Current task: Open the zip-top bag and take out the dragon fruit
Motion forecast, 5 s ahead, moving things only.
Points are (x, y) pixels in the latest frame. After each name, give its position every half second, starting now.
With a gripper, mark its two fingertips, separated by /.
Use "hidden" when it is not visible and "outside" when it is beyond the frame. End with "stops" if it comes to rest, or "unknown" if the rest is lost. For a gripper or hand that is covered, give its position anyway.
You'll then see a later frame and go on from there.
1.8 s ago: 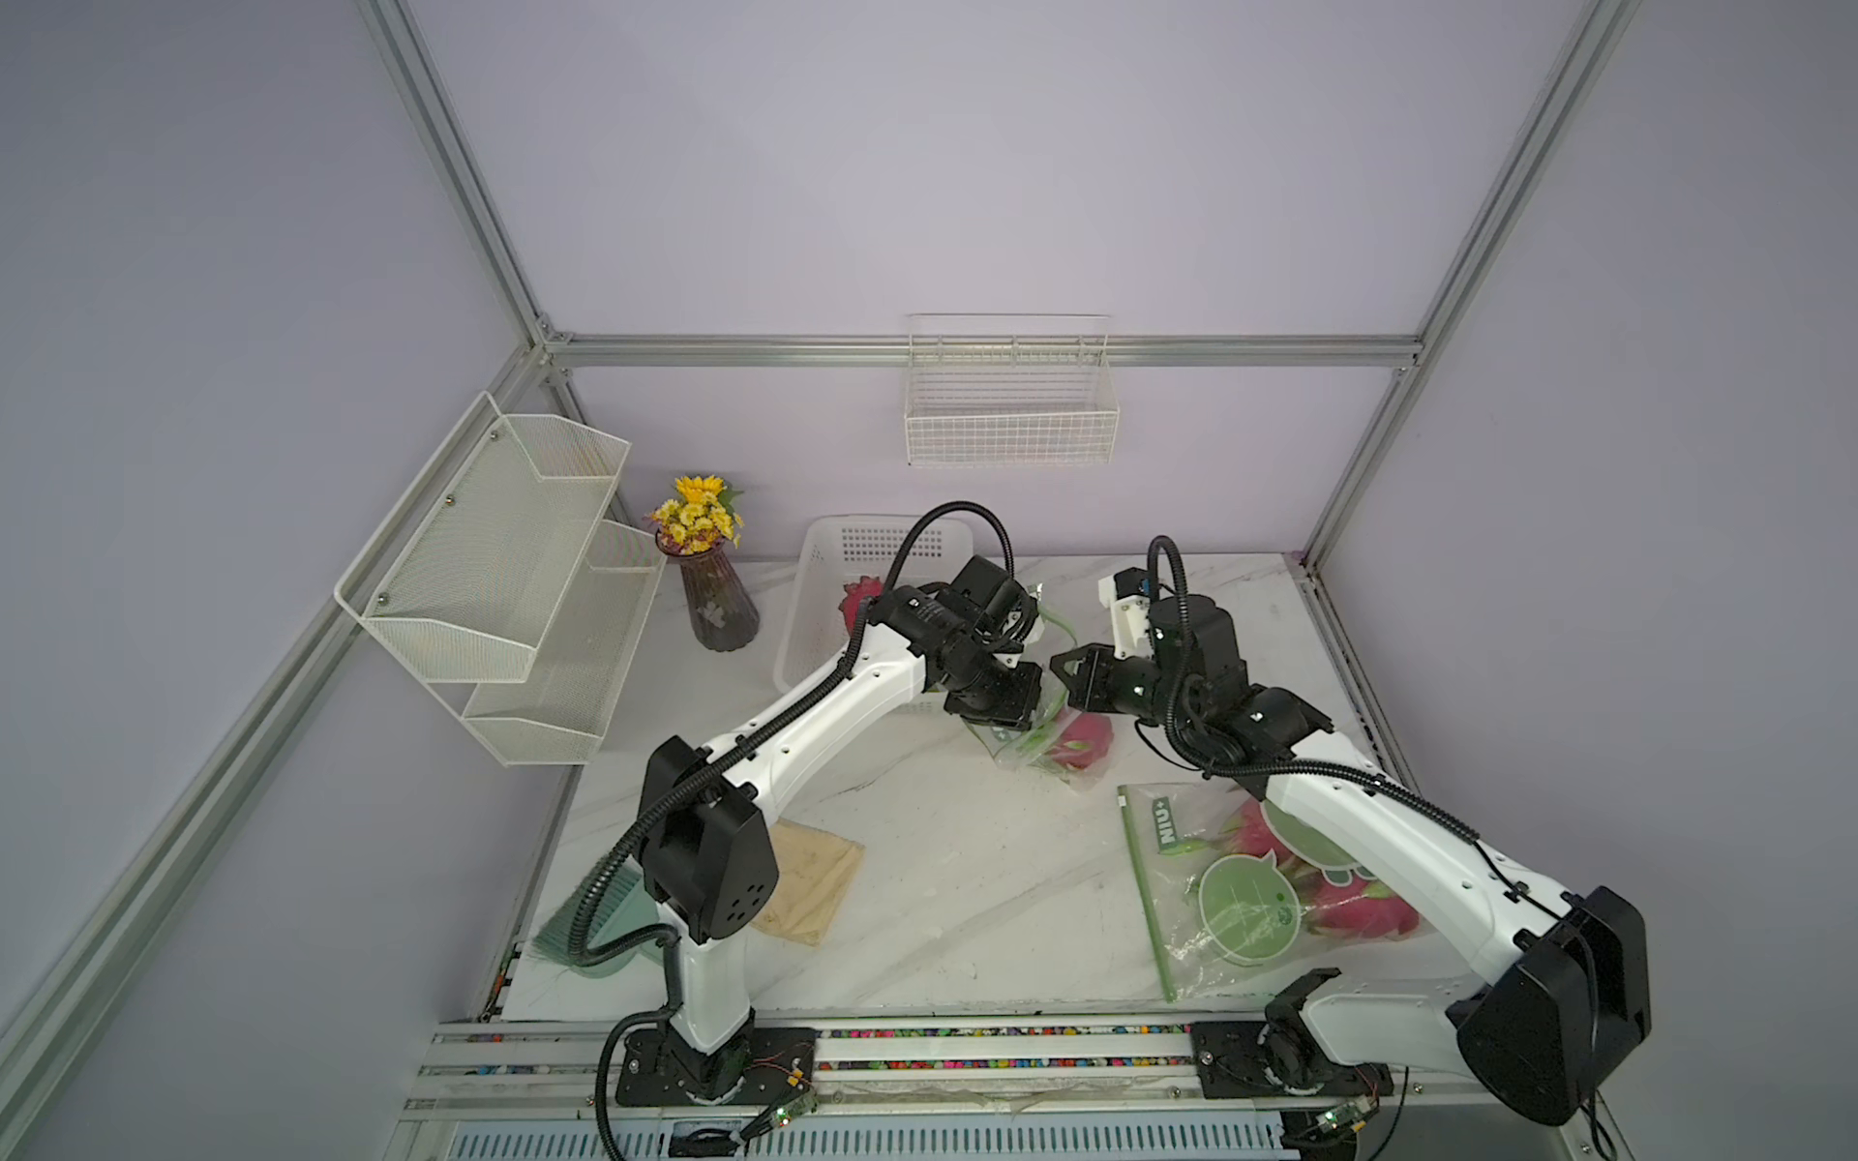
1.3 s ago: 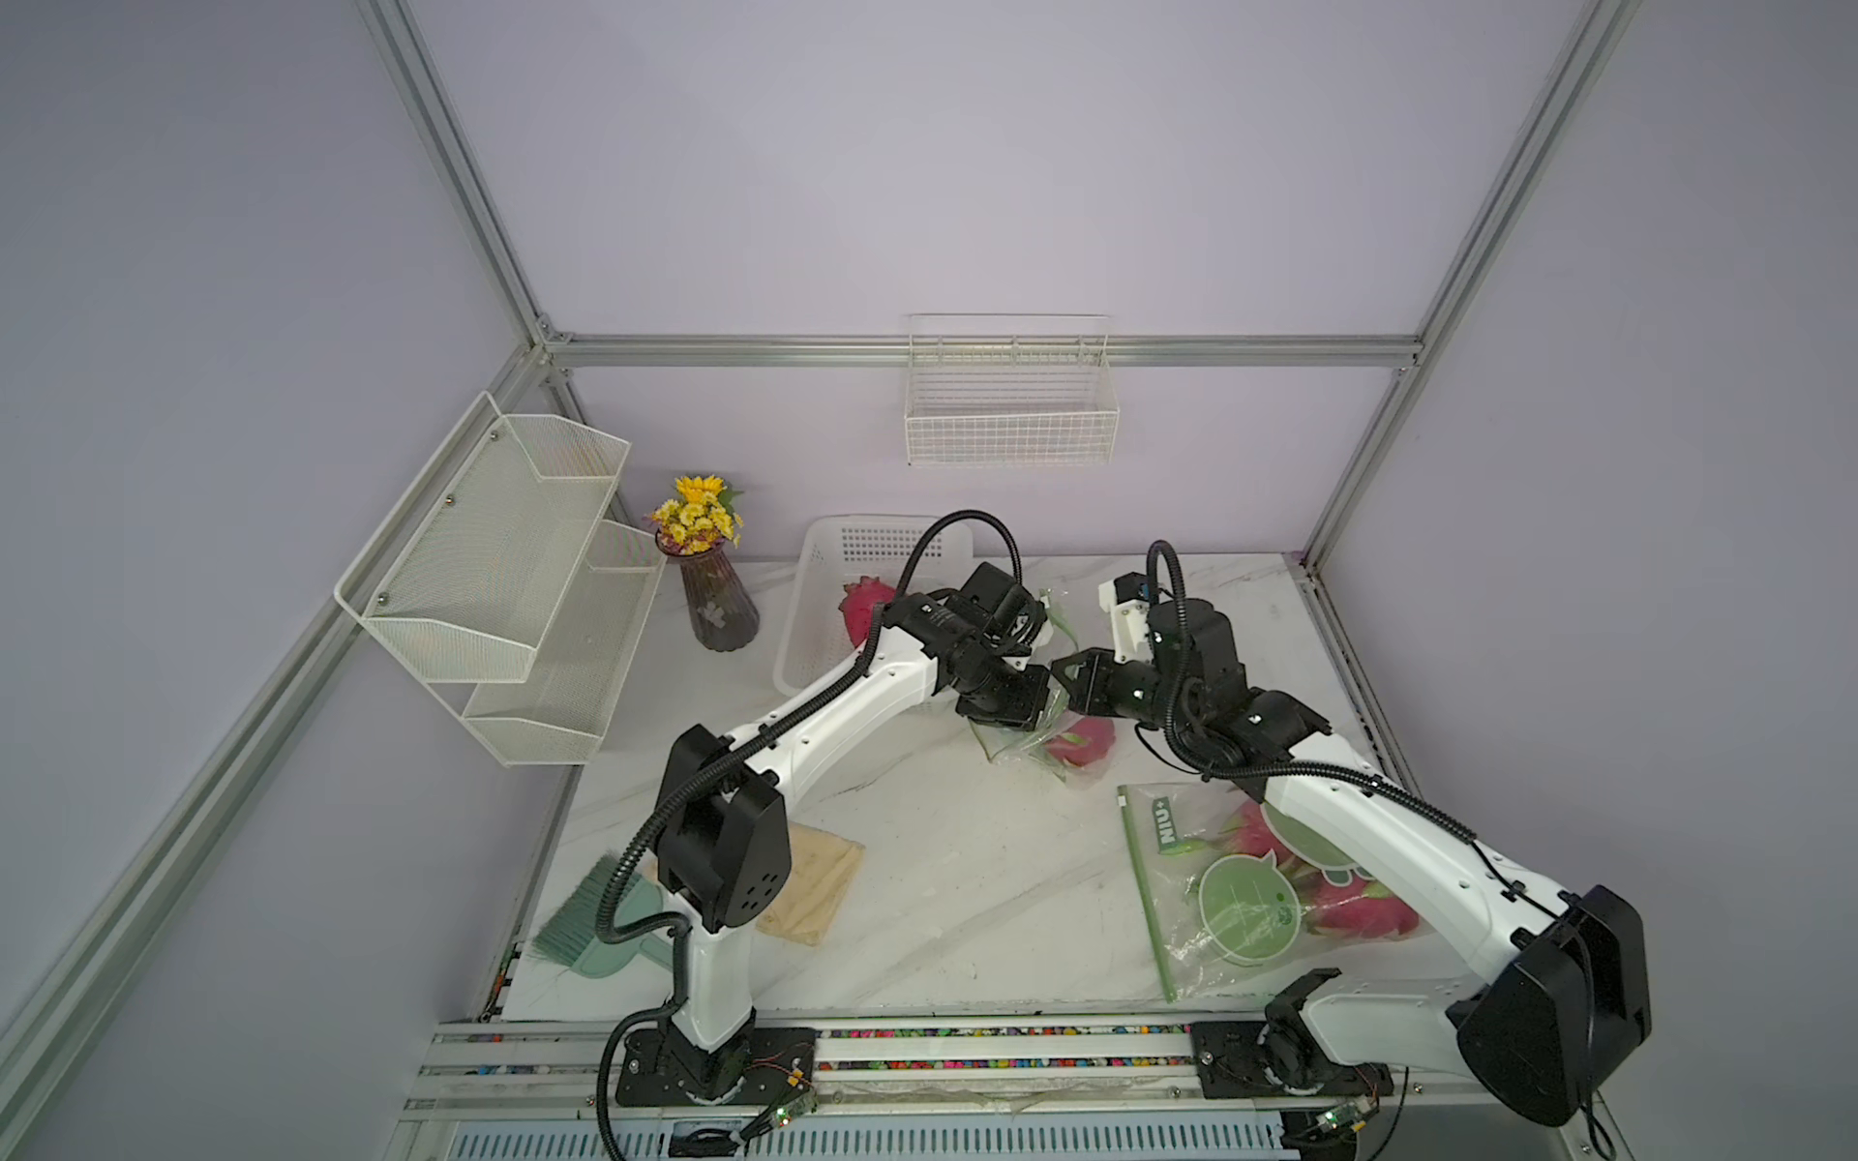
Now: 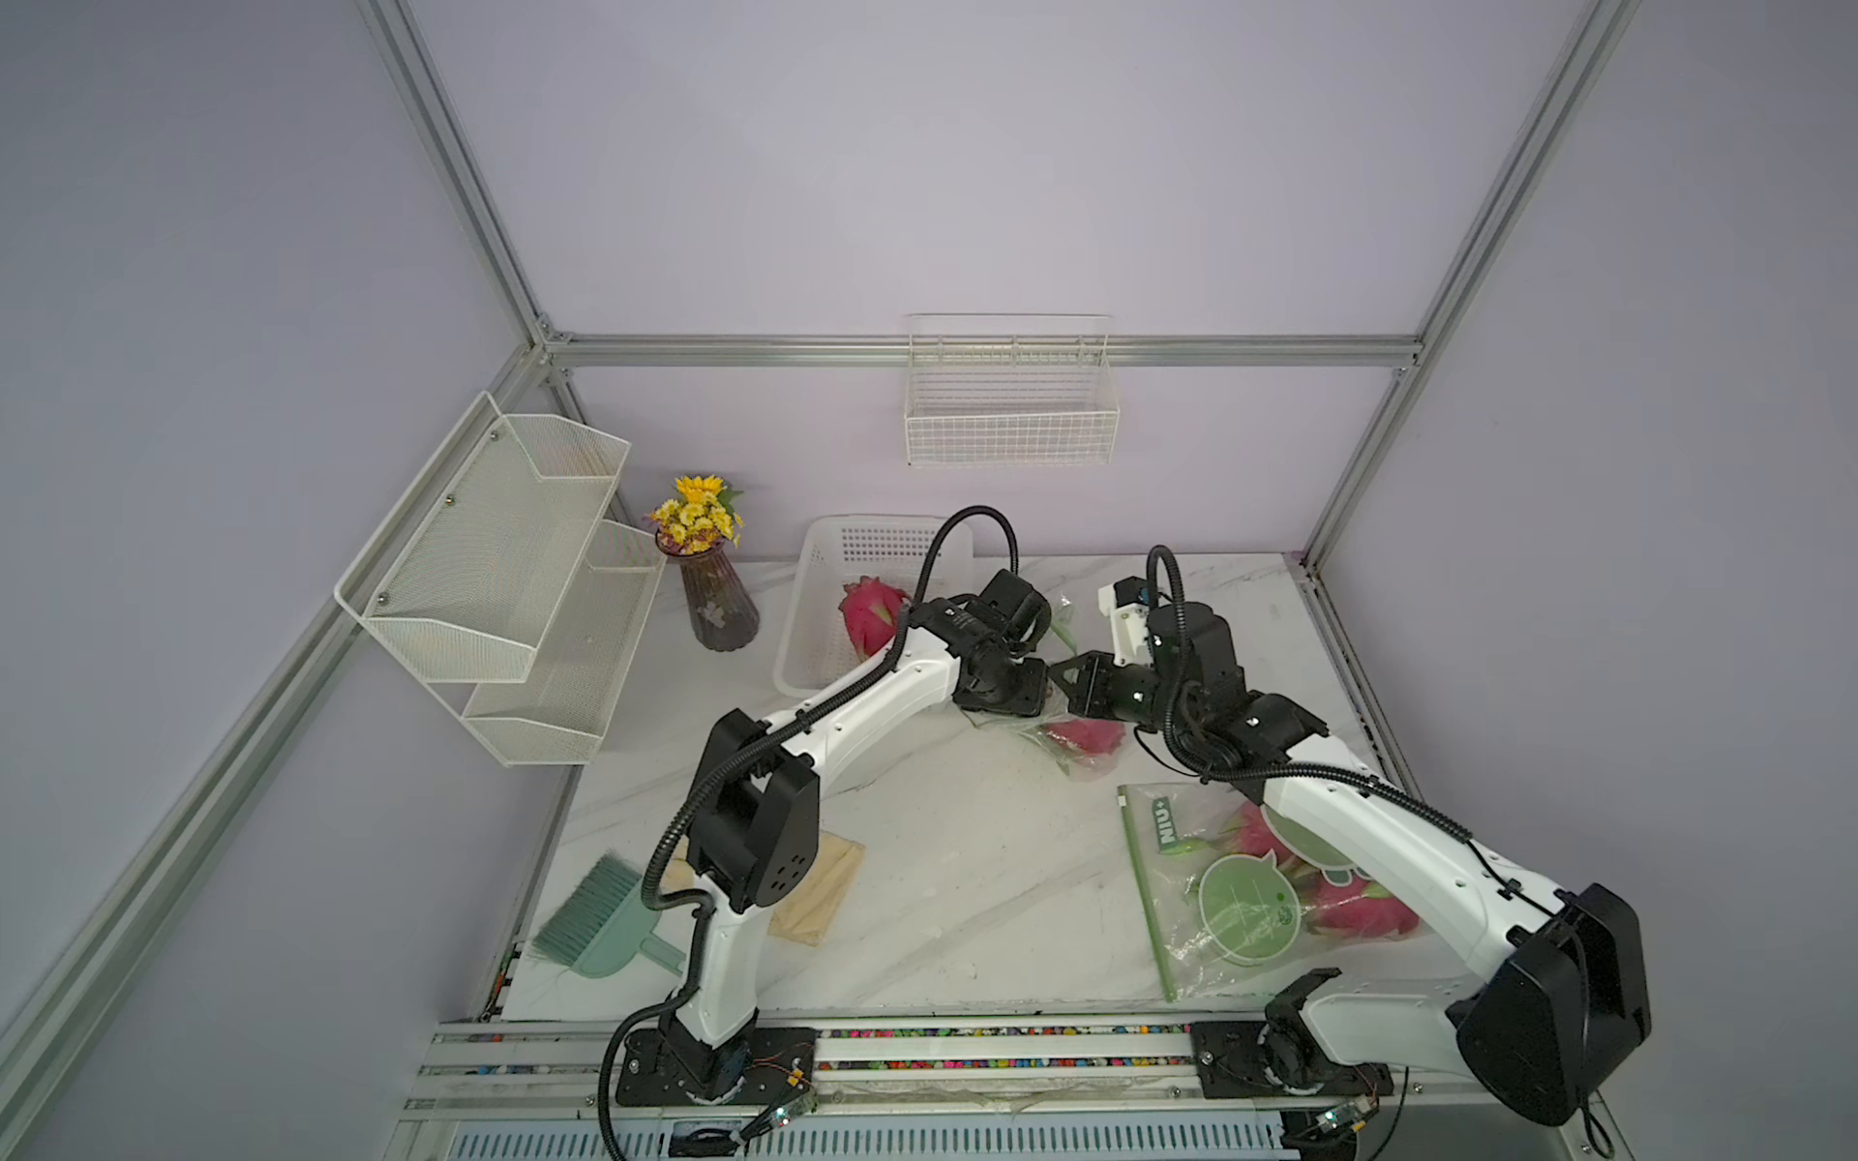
pink dragon fruit: (1083, 734) (1105, 742) (1114, 745) (1112, 746) (1119, 746) (1124, 748) (1128, 750) (1132, 752) (1102, 747) (1077, 742) (1077, 739)
robot's left gripper: (1001, 701)/(1043, 706) (1022, 701)/(1062, 700) (1027, 699)/(1065, 697) (1026, 702)/(1064, 698) (1030, 706)/(1068, 698) (1050, 693)/(1078, 686) (1067, 684)/(1072, 682) (1066, 692)/(1067, 691) (1053, 641)/(1055, 640) (1032, 678)/(1054, 675) (1009, 688)/(1053, 685)

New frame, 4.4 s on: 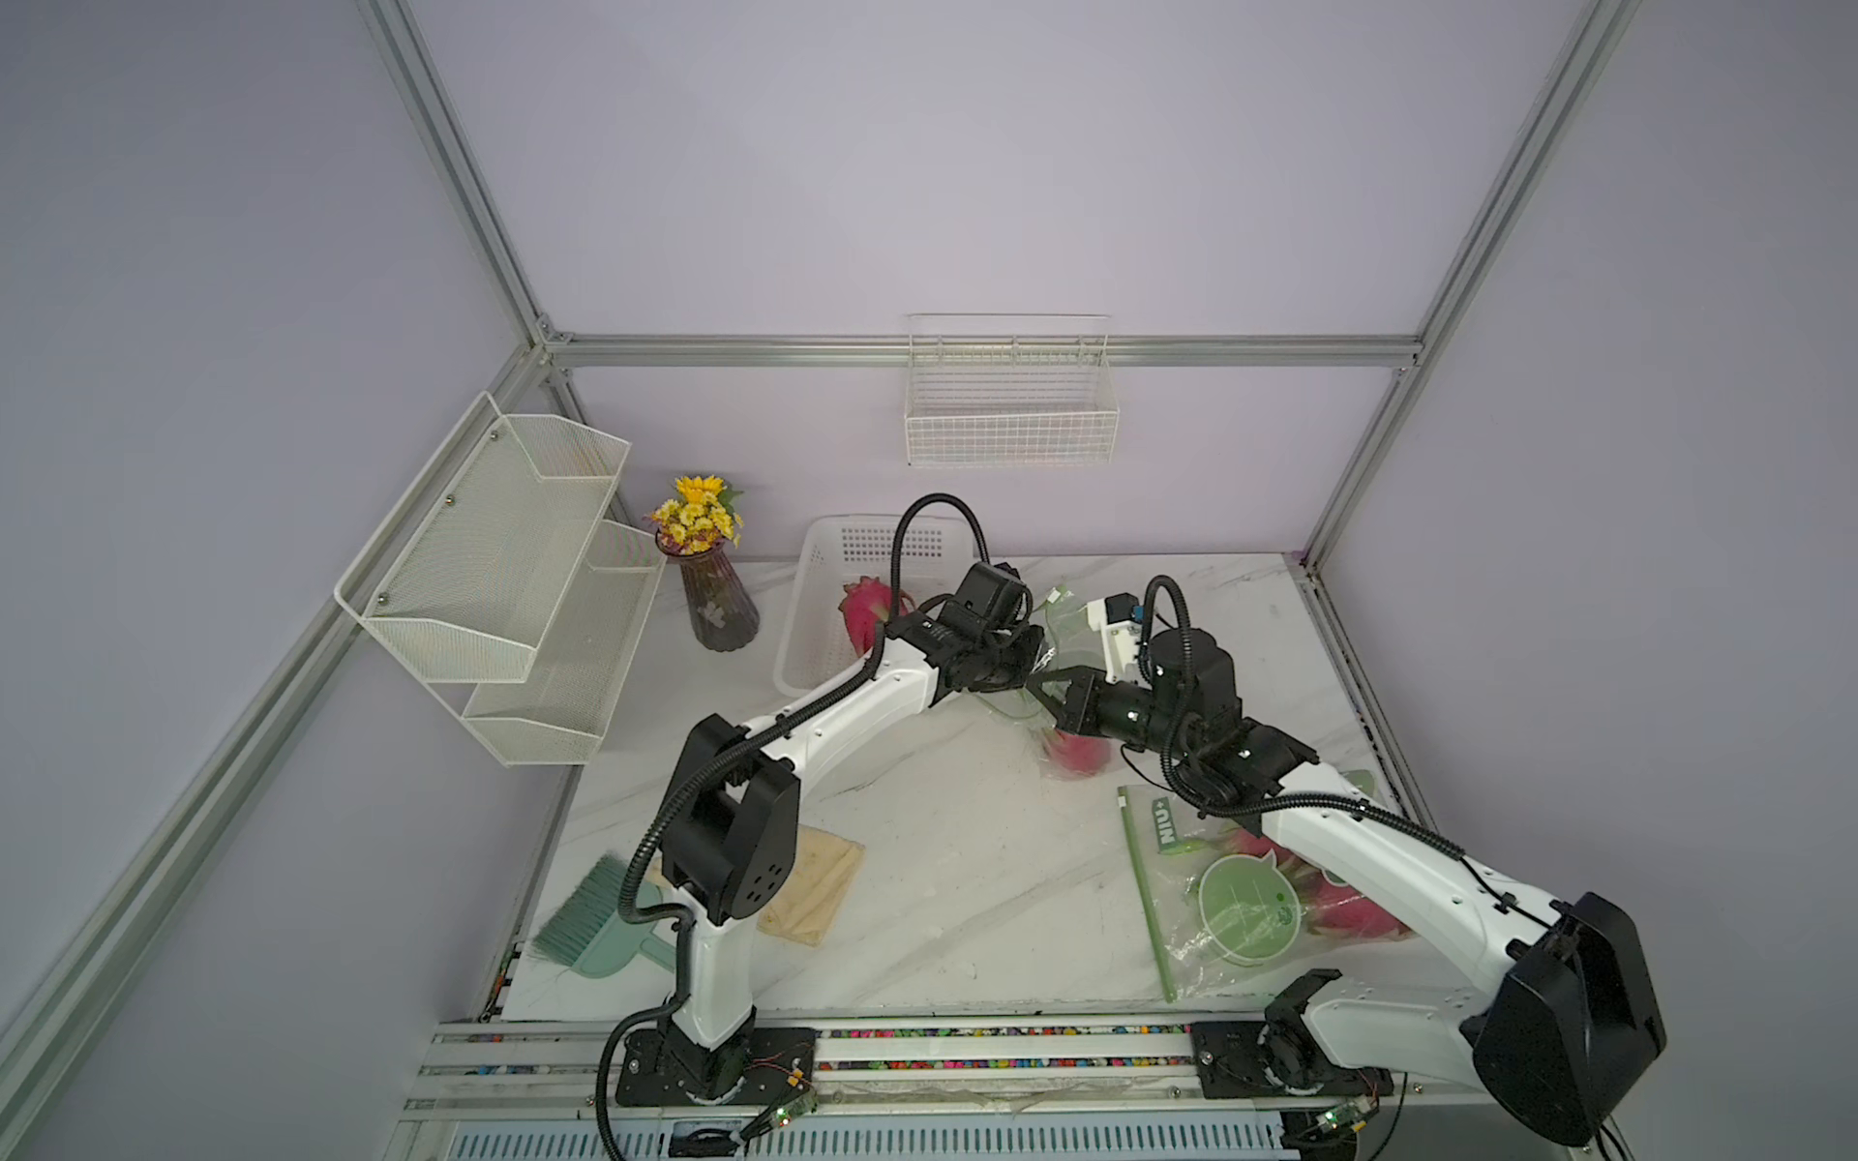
clear zip-top bag with green print: (1057, 691) (1051, 700) (1046, 705) (1034, 696) (1031, 689) (1031, 686) (1031, 684) (1029, 678) (1044, 643) (1041, 627) (1036, 620)
pink dragon fruit: (1077, 743) (1077, 739) (1077, 735) (1072, 720) (1067, 712) (1063, 708) (1061, 705) (1057, 702) (1061, 686) stops
robot's left gripper: (1039, 668)/(1050, 666) (1010, 685)/(1053, 682) (992, 698)/(1043, 695) (978, 694)/(1026, 687) (982, 686)/(1026, 674) (980, 688)/(1027, 672) (988, 688)/(1026, 671) (1006, 669)/(1016, 665) (1020, 629)/(1025, 628) (1023, 614)/(1027, 613) (1023, 614)/(1027, 614)
robot's right gripper: (1033, 680)/(1034, 680) (1029, 685)/(1030, 685) (1028, 696)/(1029, 697) (1099, 677)/(1115, 687) (1098, 713)/(1111, 724) (1091, 707)/(1104, 717) (1089, 706)/(1100, 715) (1090, 715)/(1101, 724) (1124, 700)/(1139, 715) (1119, 697)/(1142, 701) (1116, 678)/(1127, 679)

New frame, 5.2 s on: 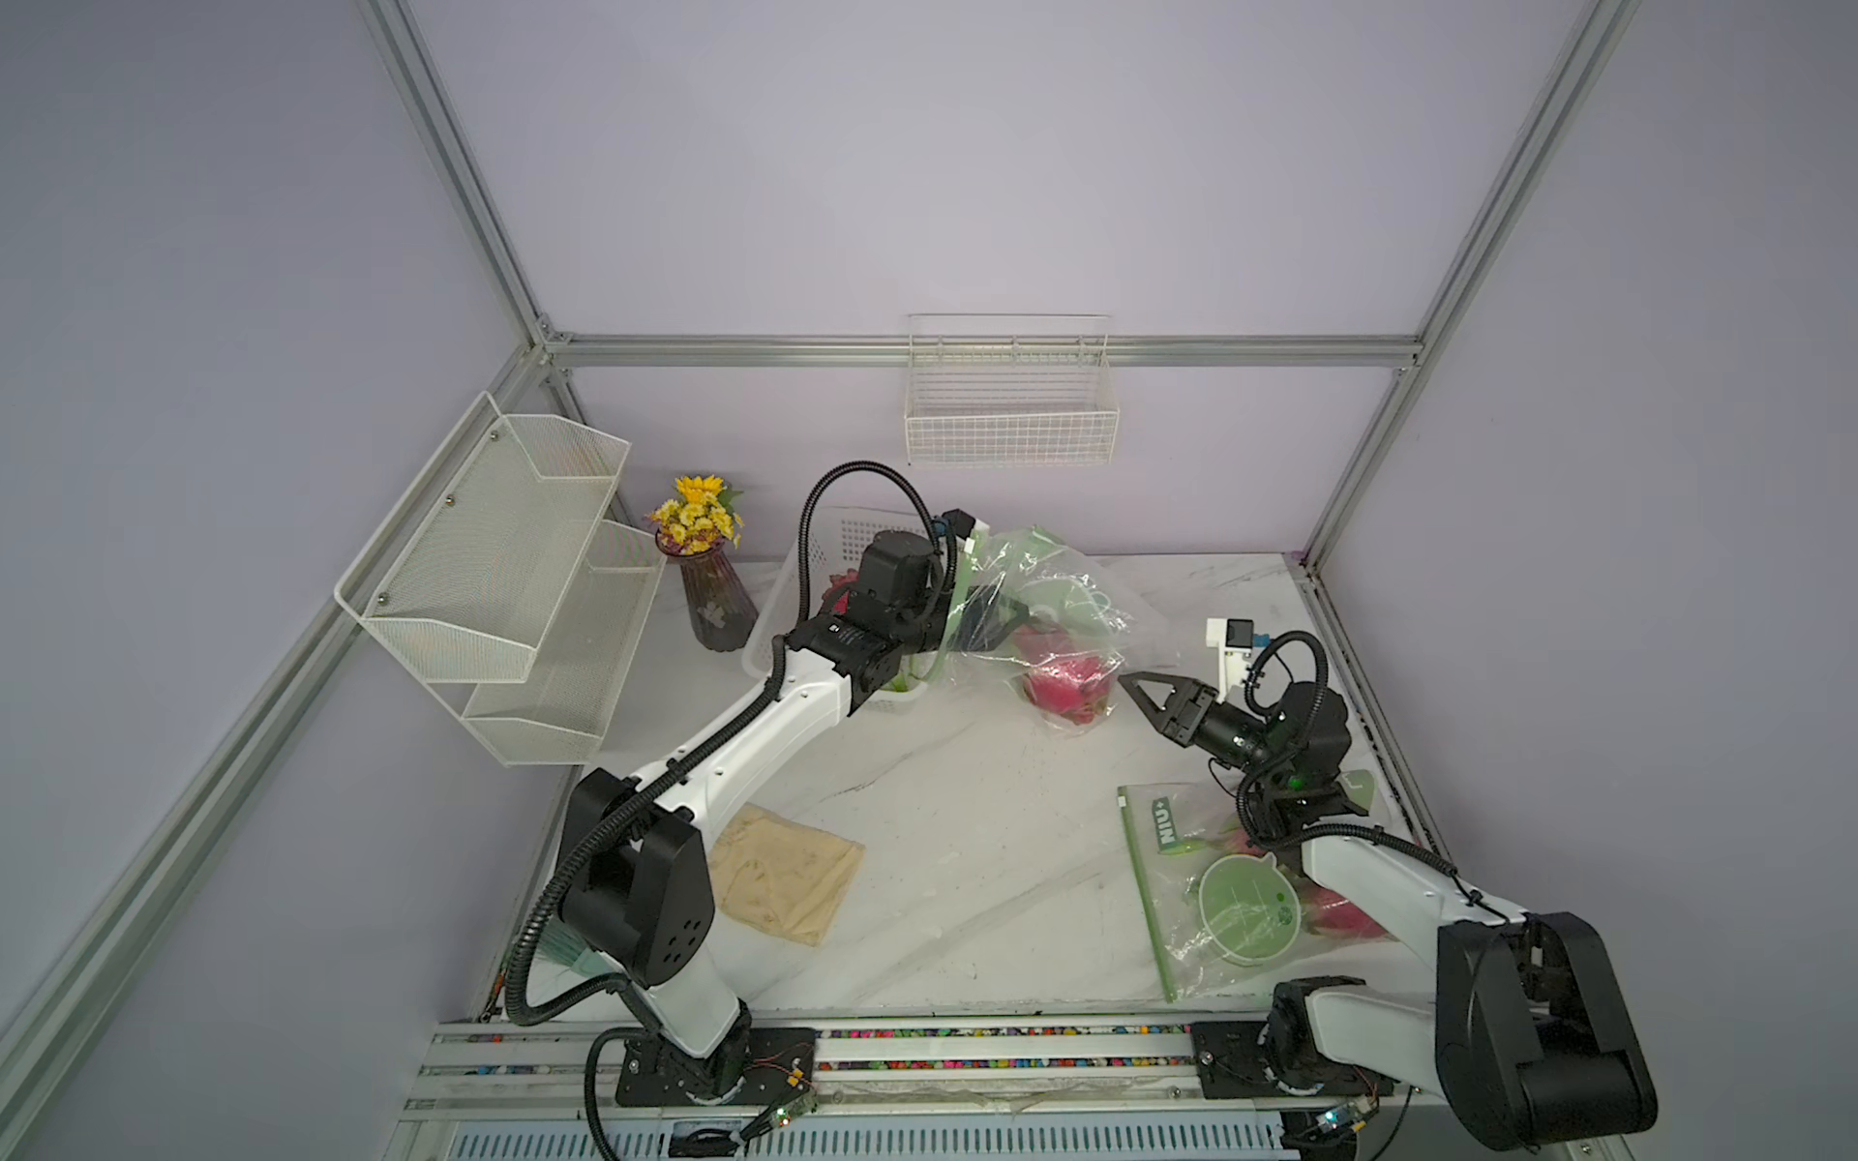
clear zip-top bag with green print: (1036, 618) (1032, 623) (1024, 635) (1035, 649) (1050, 674) (1066, 679) (1076, 655) (1065, 634) (1042, 621) stops
pink dragon fruit: (1063, 673) (1037, 650) (1007, 644) (948, 617) (908, 584) (899, 574) (907, 570) (914, 563) stops
robot's left gripper: (1023, 612)/(1026, 612) (1003, 589)/(1007, 589) (969, 589)/(973, 589) (912, 558)/(916, 558) (864, 522)/(868, 522) (872, 526)/(877, 527) (884, 514)/(888, 514) (887, 511)/(900, 512) (884, 508)/(910, 511) (872, 492)/(910, 494) (870, 550)/(914, 551)
robot's right gripper: (1121, 677)/(1126, 677) (1130, 686)/(1130, 686) (1137, 697)/(1138, 697) (1152, 709)/(1152, 710) (1166, 724)/(1167, 725) (1182, 727)/(1183, 728) (1185, 717)/(1185, 718) (1154, 701)/(1154, 703) (1089, 702)/(1089, 704) (1057, 693)/(1065, 719) (1061, 691)/(1076, 717)

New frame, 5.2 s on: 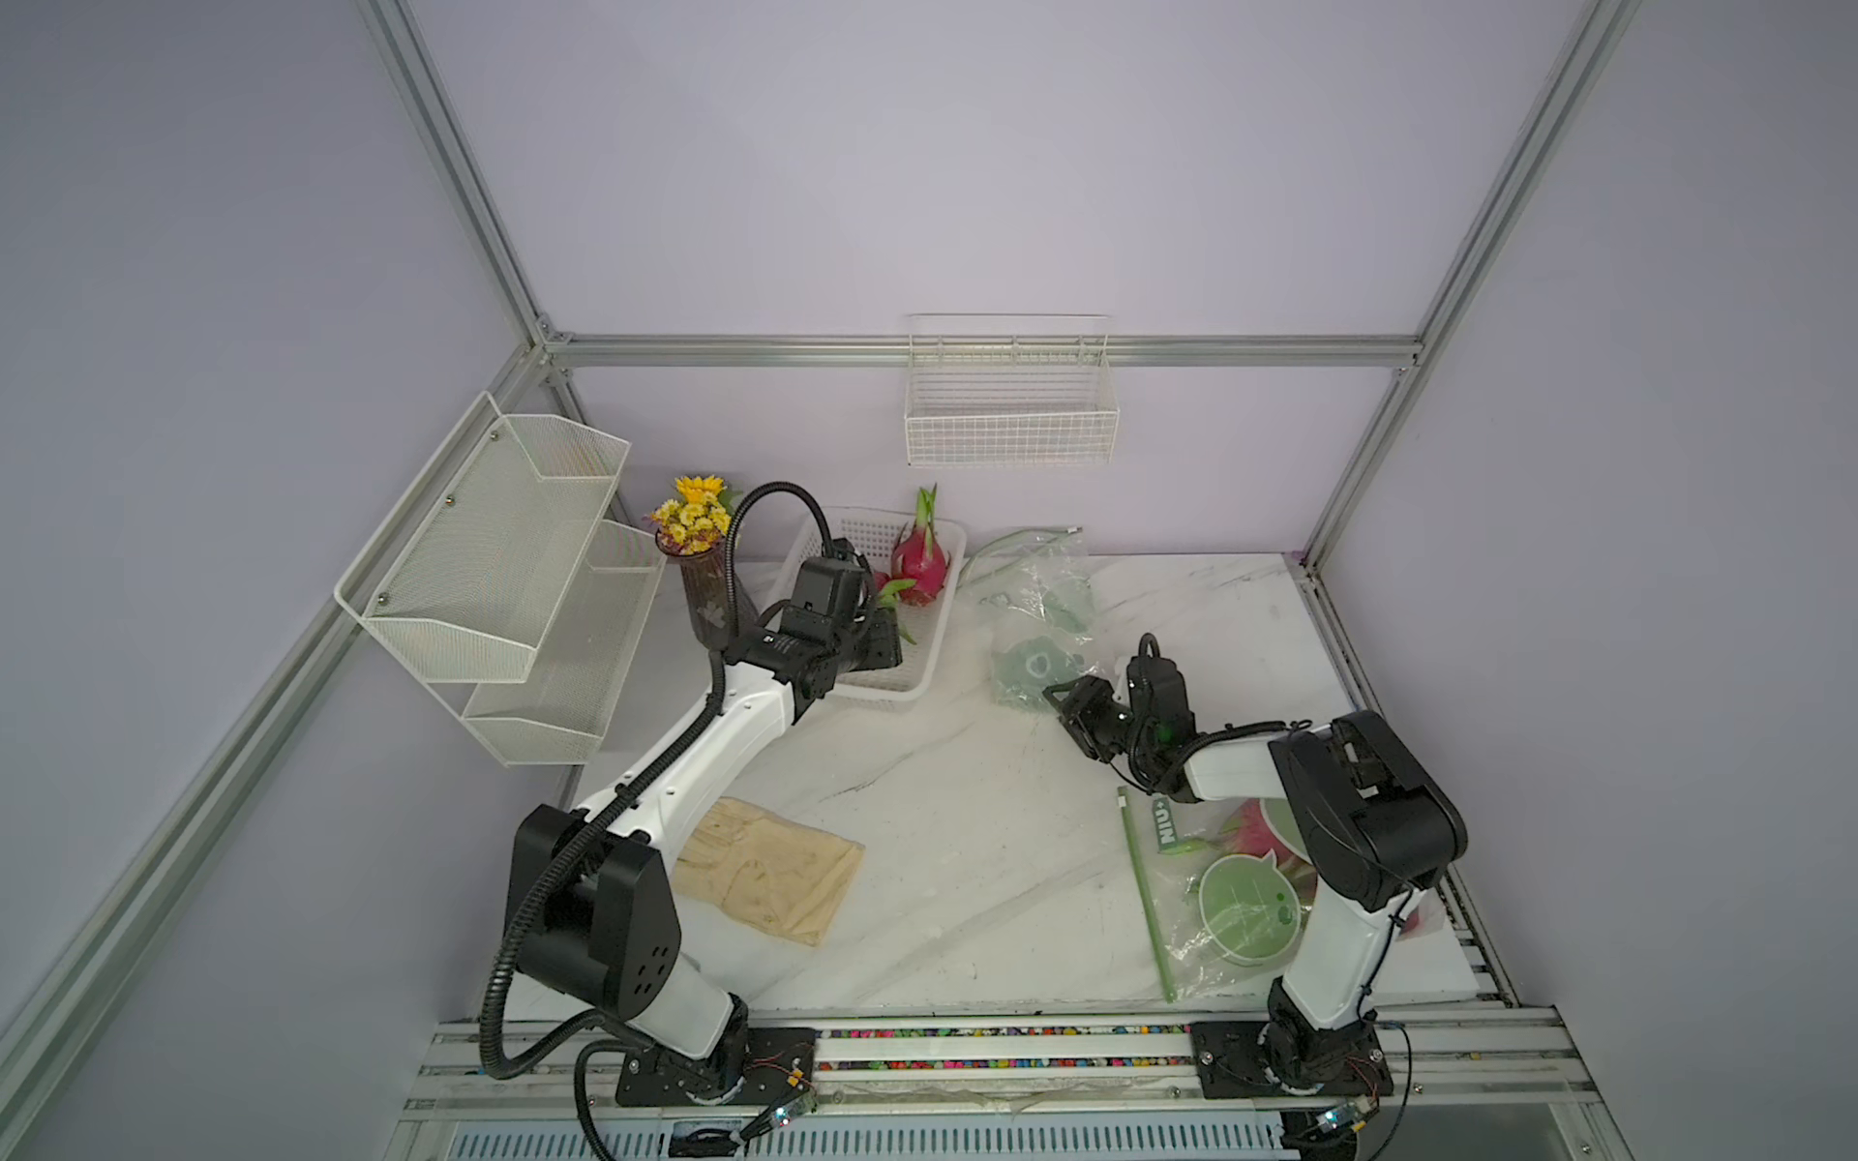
robot's left gripper: (853, 635)/(898, 631) (882, 684)/(921, 674) (904, 681)/(942, 670) (869, 703)/(916, 693) (909, 694)/(952, 685) (938, 686)/(981, 680) (945, 710)/(988, 711) stops
robot's right gripper: (1045, 692)/(1060, 717) (1045, 697)/(1064, 725) (1094, 670)/(1126, 695) (1102, 723)/(1136, 742) (1119, 786)/(1162, 797) (1127, 783)/(1179, 793) (1103, 790)/(1160, 789) (1097, 805)/(1144, 800) (1108, 804)/(1133, 803) (1111, 817)/(1166, 815) (1126, 862)/(1181, 861)

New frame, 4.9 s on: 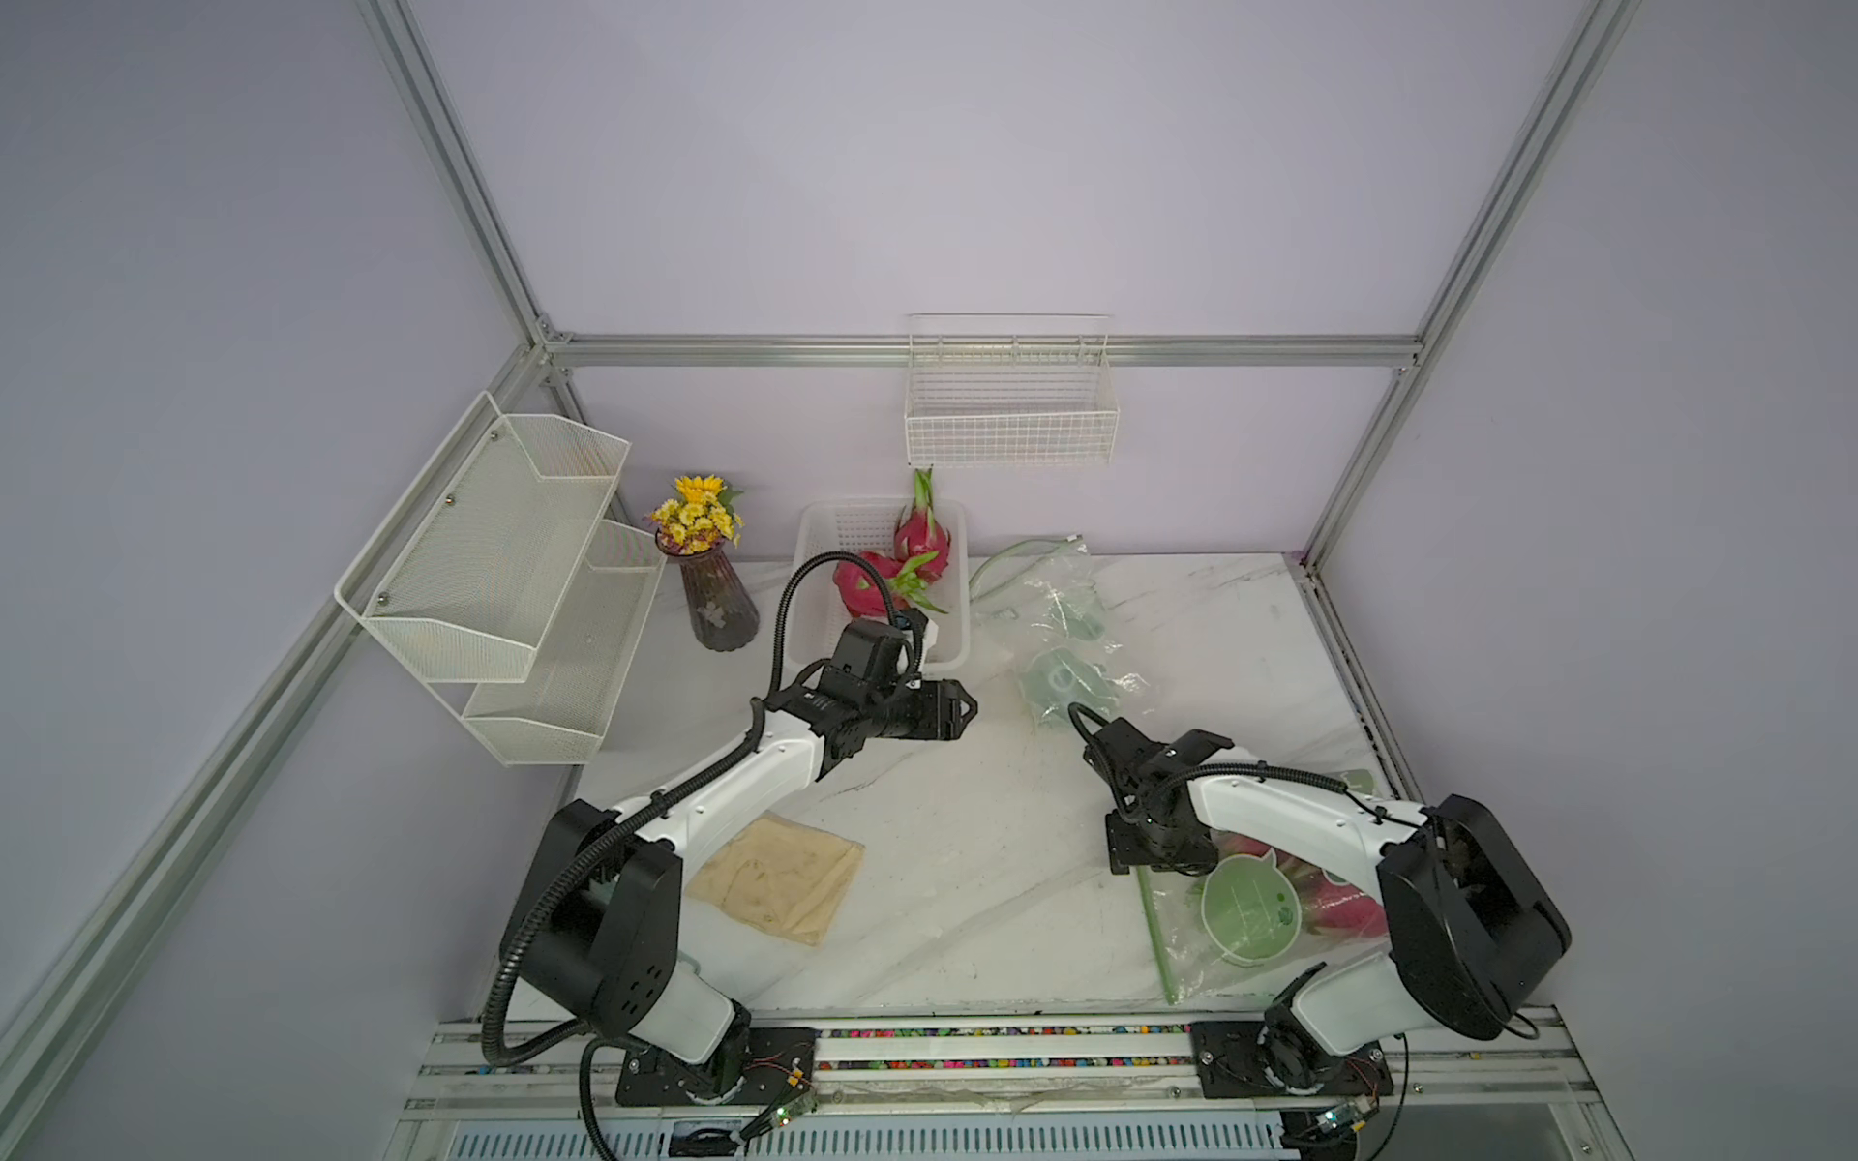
zip-top bag of dragon fruits: (1269, 882) (1268, 882) (1266, 879) (1238, 857) (1206, 834) (1183, 819) (1179, 819) (1152, 797) (1079, 771) (1063, 760) (1053, 755)
robot's left gripper: (934, 708)/(975, 709) (932, 707)/(973, 707) (923, 695)/(963, 693) (960, 671)/(992, 678) (1040, 671)/(1055, 712) (1067, 669)/(1068, 724) (1100, 697)/(1098, 712) (1098, 684)/(1097, 686) (1082, 664)/(1083, 666) (1039, 652)/(1040, 654) (1033, 663)/(1034, 665)
robot's right gripper: (1127, 861)/(1184, 860) (1126, 857)/(1159, 857) (1139, 842)/(1141, 842) (1112, 800)/(1113, 800) (1099, 780)/(1101, 780) (1110, 768)/(1111, 767) (1110, 761)/(1111, 761) (1143, 713)/(1168, 706) (1128, 688)/(1160, 670) (1071, 692)/(1097, 663) (1043, 674)/(1059, 654)

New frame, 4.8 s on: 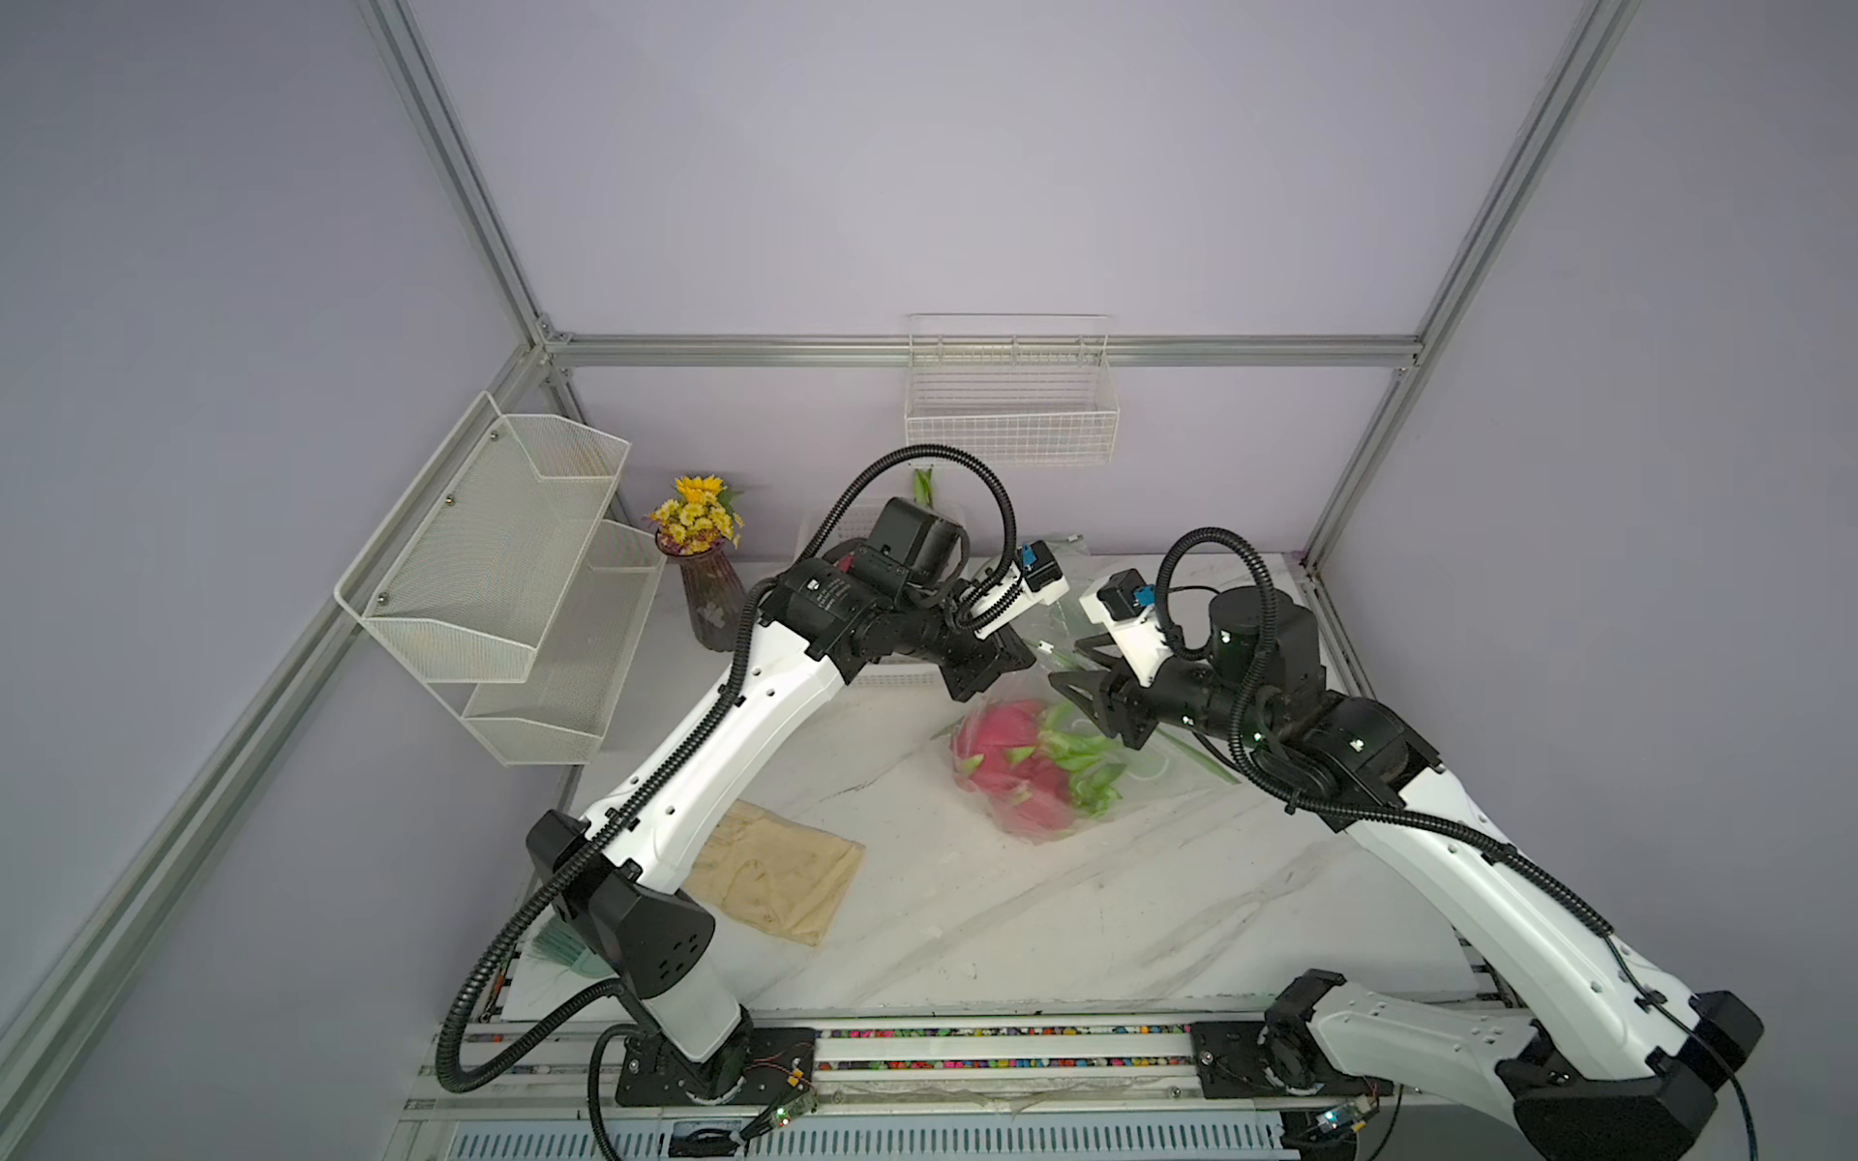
zip-top bag of dragon fruits: (1054, 755) (1051, 755) (1048, 766) (1046, 777) (1045, 772) (1026, 758) (1017, 771) (1016, 770) (1021, 777) (1010, 776) (981, 775)
robot's left gripper: (1033, 660)/(1034, 662) (995, 654)/(1017, 699) (988, 649)/(1000, 695) (1022, 672)/(1024, 704) (1036, 683)/(1036, 686) (1029, 673)/(1030, 675) (1025, 680)/(1025, 683) (1025, 686)/(1026, 689) (1026, 690)/(1027, 693) (1024, 690)/(1024, 692) (1006, 684)/(1007, 686)
robot's right gripper: (1050, 679)/(1075, 649) (1043, 667)/(1044, 665) (1045, 688)/(1046, 686) (1044, 704)/(1044, 702) (1049, 713)/(1053, 694) (1039, 708)/(1048, 673) (1036, 687)/(1047, 652) (1029, 689)/(1035, 664) (1029, 680)/(1035, 658) (1028, 678)/(1030, 671) (1030, 681)/(1032, 675)

